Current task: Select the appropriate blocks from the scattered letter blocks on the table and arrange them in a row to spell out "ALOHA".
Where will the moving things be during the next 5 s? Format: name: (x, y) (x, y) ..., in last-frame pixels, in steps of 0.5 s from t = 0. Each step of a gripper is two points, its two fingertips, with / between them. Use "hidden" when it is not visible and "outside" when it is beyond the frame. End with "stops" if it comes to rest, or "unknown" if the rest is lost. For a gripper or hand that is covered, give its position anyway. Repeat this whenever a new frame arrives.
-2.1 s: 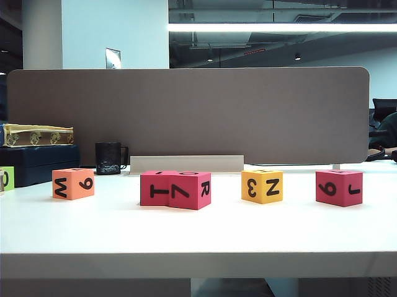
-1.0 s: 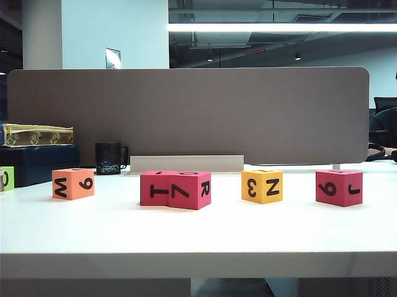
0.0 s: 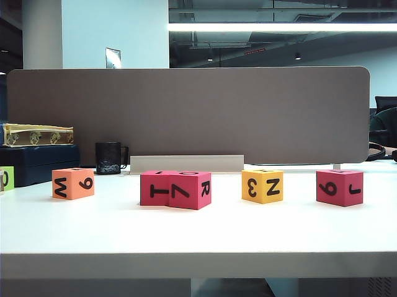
robot's left gripper: outside outside outside outside outside outside (16, 21)/(17, 20) (19, 21)/(19, 21) (54, 30)/(55, 29) (68, 38)/(69, 37) (67, 39)/(68, 38)
robot's right gripper: outside outside (315, 8)/(316, 10) (329, 4)/(331, 5) outside outside (331, 19)/(333, 19) (332, 53)/(333, 53) (279, 113)/(293, 113) (250, 155)/(277, 156) (235, 163)/(248, 167)

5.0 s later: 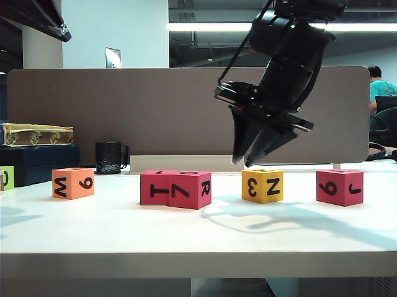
yellow letter block: (262, 186) (263, 186) (267, 185) (271, 184) (272, 184) (271, 184) (270, 184) (266, 179) (257, 150) (267, 152) (254, 158)
robot's right gripper: (235, 163)/(247, 166) (251, 193)/(253, 194) (270, 188)/(272, 187) (272, 150)/(284, 149) (255, 161)/(297, 159) (249, 177)/(289, 173) (261, 179)/(288, 176) (252, 181)/(278, 181) (240, 183)/(268, 184) (256, 154)/(286, 157) (239, 165)/(269, 171)

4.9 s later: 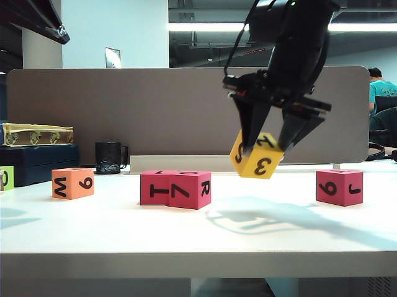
yellow letter block: (257, 155) (247, 167) (244, 180) (244, 191) (240, 191) (240, 191) (240, 191) (235, 191) (216, 190) (212, 189) (212, 189)
red block with T: (159, 188) (159, 188) (159, 188) (159, 188) (159, 188) (159, 188) (159, 188) (158, 188) (156, 187) (151, 187) (151, 187)
red block with 7 and O: (190, 190) (190, 190) (190, 190) (190, 190) (190, 190) (190, 190) (190, 190) (189, 190) (184, 189) (180, 189) (180, 189)
robot's left gripper: (66, 42)/(66, 41) (66, 42)/(66, 41) (66, 42)/(66, 41) (66, 42)/(66, 41) (66, 42)/(66, 41) (65, 42)/(66, 42) (74, 3)/(75, 2) (74, 3)/(75, 2) (72, 5)/(72, 5) (70, 7)/(71, 7) (68, 9)/(69, 8)
robot's right gripper: (244, 157)/(274, 162) (231, 171)/(261, 177) (230, 182)/(261, 187) (222, 182)/(264, 189) (213, 169)/(257, 178) (243, 143)/(257, 143) (276, 166)/(277, 166) (256, 200)/(258, 200) (232, 193)/(234, 194) (245, 180)/(247, 180) (183, 156)/(184, 157)

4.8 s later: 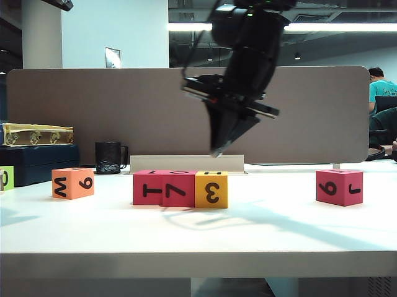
robot's right gripper: (211, 156)/(213, 156) (170, 177)/(171, 178) (171, 186)/(172, 186) (174, 190)/(176, 190) (172, 197)/(174, 197) (201, 201)/(202, 200) (215, 196)/(216, 196) (224, 193)/(226, 193) (251, 171)/(253, 170) (235, 176)/(237, 176) (225, 176)/(226, 176)

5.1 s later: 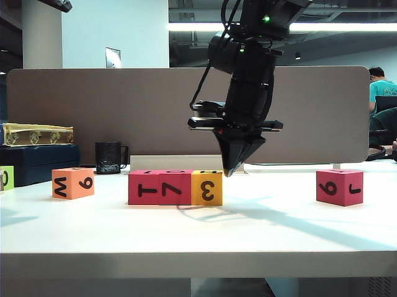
robot's left gripper: (68, 10)/(69, 9) (57, 37)/(58, 36) (68, 98)/(77, 96) (72, 143)/(81, 142) (83, 152)/(84, 152) (70, 148)/(87, 149) (36, 161)/(68, 162) (47, 167)/(84, 166) (52, 175)/(78, 175) (59, 176)/(85, 177) (60, 184)/(87, 184)
robot's right gripper: (227, 176)/(229, 176) (241, 137)/(243, 137) (245, 48)/(247, 49) outside outside outside outside outside outside outside outside

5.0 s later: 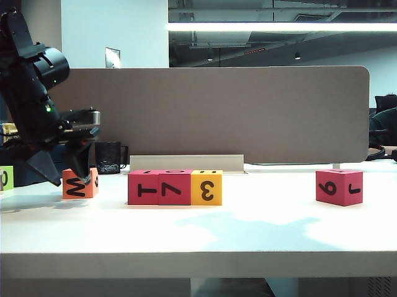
orange letter block: (81, 183) (81, 183) (81, 183) (84, 183) (85, 183) (86, 183) (86, 183) (87, 183) (85, 183) (83, 183) (82, 171)
robot's left gripper: (60, 183)/(87, 183) (64, 169)/(95, 165) (63, 167)/(95, 164) (71, 167)/(102, 165) (73, 169)/(99, 167) (69, 163)/(100, 162) (65, 168)/(107, 165) (72, 174)/(110, 169) (72, 177)/(104, 174) (74, 178)/(97, 177) (72, 160)/(96, 158)

